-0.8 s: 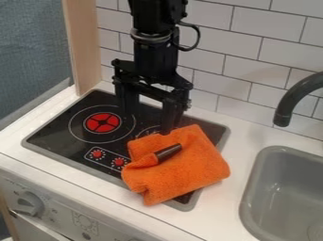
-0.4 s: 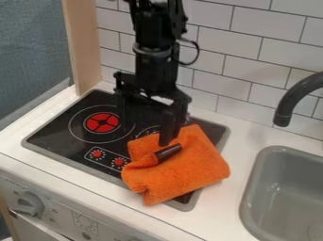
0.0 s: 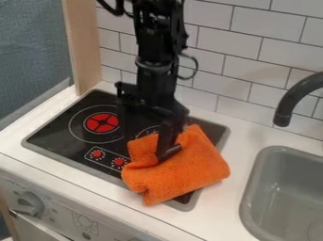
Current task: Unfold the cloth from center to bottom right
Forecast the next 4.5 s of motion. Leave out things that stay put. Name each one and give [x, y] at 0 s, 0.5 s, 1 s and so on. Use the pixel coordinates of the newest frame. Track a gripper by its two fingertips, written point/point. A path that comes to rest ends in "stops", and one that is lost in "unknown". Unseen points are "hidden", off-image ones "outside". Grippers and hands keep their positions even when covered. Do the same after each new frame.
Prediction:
orange cloth: [176, 164] [176, 165] [176, 165] [176, 164] [180, 166] [186, 174] [190, 184] [191, 185] [192, 186] [193, 187]
black robot gripper: [129, 142]/[162, 157] [134, 151]/[163, 165] [141, 154]/[157, 162] [147, 151]/[156, 156] [165, 149]/[172, 152] [191, 180]/[198, 184] [210, 231]/[218, 236] [208, 227]/[223, 239] [207, 193]/[239, 218] [202, 151]/[244, 179]

